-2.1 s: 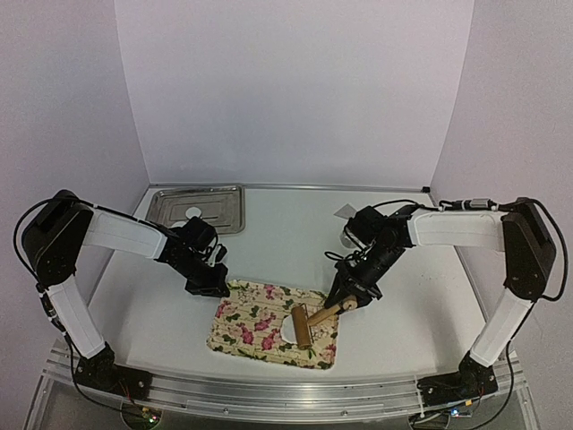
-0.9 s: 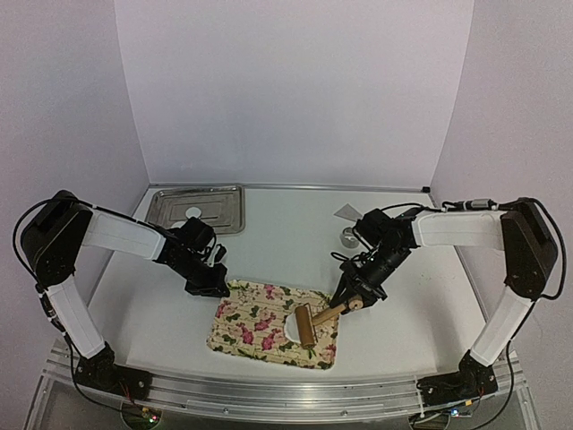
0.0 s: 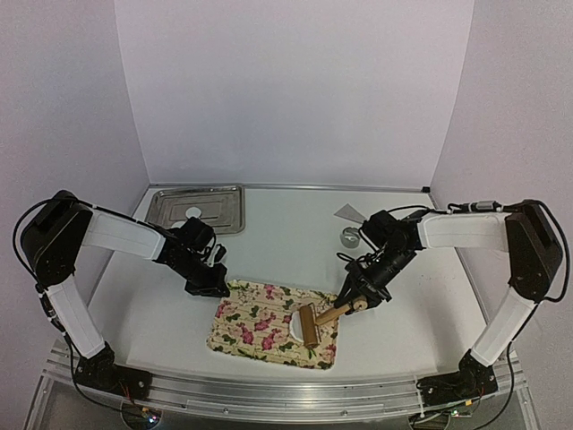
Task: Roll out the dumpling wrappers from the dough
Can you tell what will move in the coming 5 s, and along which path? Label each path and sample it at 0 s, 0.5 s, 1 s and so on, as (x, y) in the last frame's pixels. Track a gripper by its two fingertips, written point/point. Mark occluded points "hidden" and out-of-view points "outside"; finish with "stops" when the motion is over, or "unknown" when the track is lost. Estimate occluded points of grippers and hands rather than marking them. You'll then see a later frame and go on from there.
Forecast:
wooden dough roller: (326, 318) (327, 318) (329, 318) (330, 318) (337, 317) (343, 308) (339, 295) (320, 304) (317, 307) (310, 311) (302, 313)
flattened white dough: (300, 327) (302, 326) (304, 325) (307, 324) (299, 326) (297, 323) (297, 318) (297, 321) (297, 323) (291, 326) (286, 329)
right gripper: (335, 306)/(346, 314) (336, 306)/(347, 314) (338, 306)/(348, 314) (340, 306)/(351, 314) (346, 305)/(356, 313) (348, 295)/(360, 303) (342, 283)/(354, 291) (324, 291)/(336, 299) (321, 295)/(334, 302) (314, 299)/(326, 306) (306, 303)/(318, 309)

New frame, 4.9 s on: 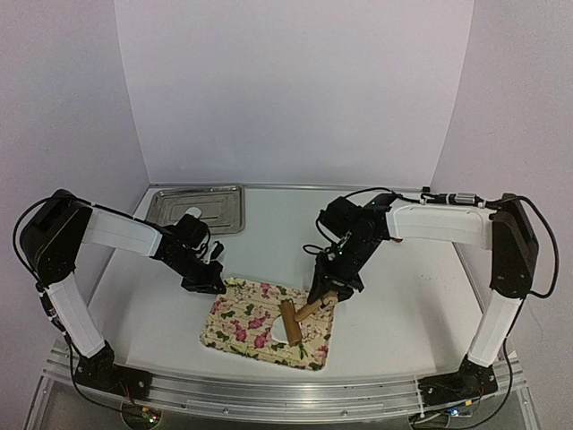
wooden dough roller: (304, 313) (295, 316) (288, 318) (284, 319) (279, 321) (285, 320) (303, 316) (300, 316) (284, 320) stops
flattened white dough: (286, 329) (284, 330) (281, 331) (278, 332) (276, 334) (278, 333) (284, 331) (279, 332) stops
right gripper: (308, 302)/(321, 308) (300, 304)/(313, 311) (293, 307)/(306, 314) (289, 308)/(302, 315) (284, 310)/(296, 317) (289, 309)/(301, 316) (308, 306)/(320, 312) (304, 305)/(317, 312) (289, 309)/(301, 316) stops

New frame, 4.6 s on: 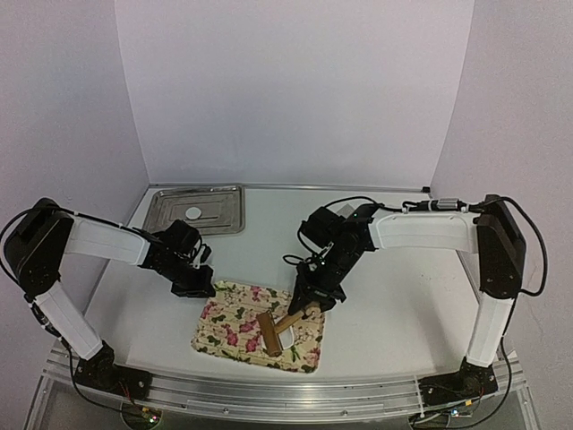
wooden dough roller: (284, 323) (288, 322) (291, 320) (304, 316) (319, 313) (317, 296) (326, 279) (346, 278) (351, 278) (348, 278) (337, 279)
flattened white dough: (278, 335) (277, 334) (276, 334) (285, 328) (295, 322) (285, 323) (279, 323) (279, 323) (279, 323) (279, 323) (284, 313)
left gripper: (214, 297)/(216, 293) (212, 296)/(214, 292) (211, 295)/(213, 291) (210, 295)/(212, 290) (209, 296)/(210, 291) (200, 292)/(202, 288) (208, 281)/(210, 277) (239, 273)/(241, 268) (254, 286)/(256, 283) (253, 290)/(256, 286) (241, 294)/(244, 290)
right gripper: (289, 313)/(302, 319) (293, 310)/(305, 317) (296, 308)/(308, 314) (309, 305)/(322, 311) (324, 301)/(337, 307) (318, 283)/(331, 289) (325, 268)/(338, 275) (344, 269)/(358, 277) (350, 269)/(363, 277) (348, 268)/(361, 276) (338, 268)/(351, 277)

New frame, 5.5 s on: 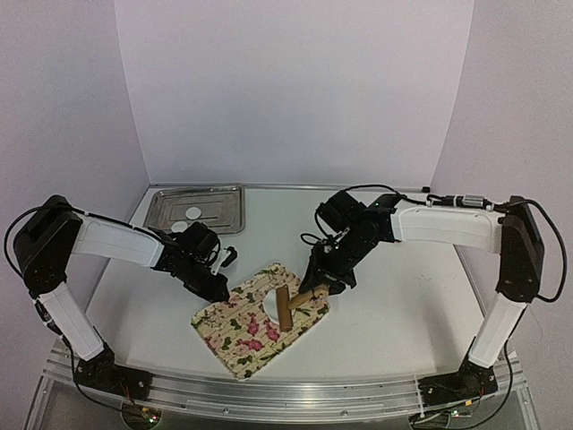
wooden dough roller: (297, 302) (293, 300) (286, 300) (281, 300) (286, 298) (301, 295) (298, 292) (294, 292) (296, 290) (289, 289) (294, 288)
right gripper: (300, 291)/(312, 298) (296, 289)/(307, 296) (290, 289)/(302, 297) (285, 289)/(297, 297) (290, 286)/(302, 294) (306, 282)/(317, 290) (304, 279)/(315, 287) (300, 278)/(311, 287) (302, 276)/(313, 285) (295, 277)/(306, 285) (301, 275)/(311, 284)

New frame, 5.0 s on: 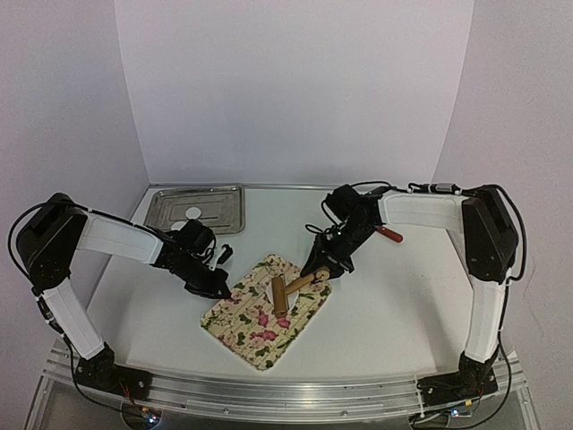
wooden dough roller: (294, 288) (293, 288) (291, 287) (303, 286) (313, 286) (315, 285) (319, 284) (317, 284) (315, 284) (312, 284) (304, 285)
left gripper: (229, 299)/(231, 295) (229, 299)/(231, 295) (227, 299)/(229, 295) (227, 299)/(229, 295) (227, 299)/(228, 295) (227, 299)/(228, 295) (225, 301)/(227, 296) (228, 305)/(230, 301) (231, 310)/(233, 306) (234, 314)/(236, 310) (234, 314)/(236, 310)
right gripper: (301, 275)/(312, 284) (300, 274)/(310, 282) (297, 275)/(308, 283) (311, 274)/(321, 283) (321, 273)/(331, 282) (323, 272)/(334, 281) (326, 272)/(337, 281) (324, 271)/(335, 280) (321, 271)/(332, 279) (319, 271)/(329, 279) (310, 272)/(321, 280)

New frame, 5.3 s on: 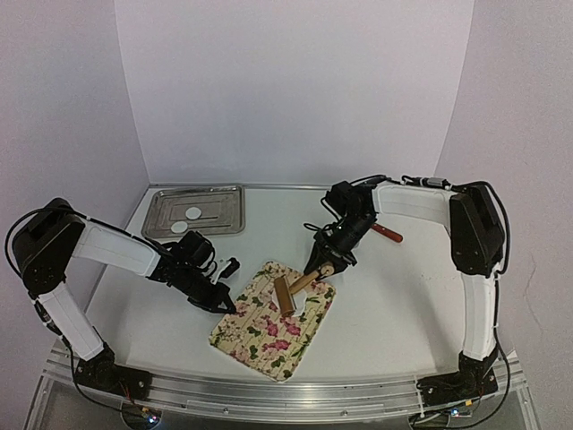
wooden dough roller: (299, 286) (319, 286) (297, 290) (294, 290) (288, 292) (280, 295) (285, 313) (311, 287) (345, 273) (374, 279) (375, 287)
left gripper: (235, 314)/(236, 310) (235, 314)/(236, 310) (235, 314)/(236, 310) (235, 314)/(236, 310) (235, 314)/(237, 310) (235, 314)/(237, 310) (234, 314)/(236, 310) (229, 311)/(230, 307) (218, 284)/(220, 279) (208, 253)/(209, 248) (206, 253)/(207, 248)
right gripper: (304, 273)/(316, 280) (325, 273)/(337, 281) (303, 277)/(314, 285) (299, 277)/(311, 285) (293, 279)/(305, 287) (286, 282)/(298, 289) (287, 299)/(299, 305) (313, 273)/(326, 280) (350, 259)/(362, 268) (382, 265)/(392, 274) (382, 273)/(393, 282)

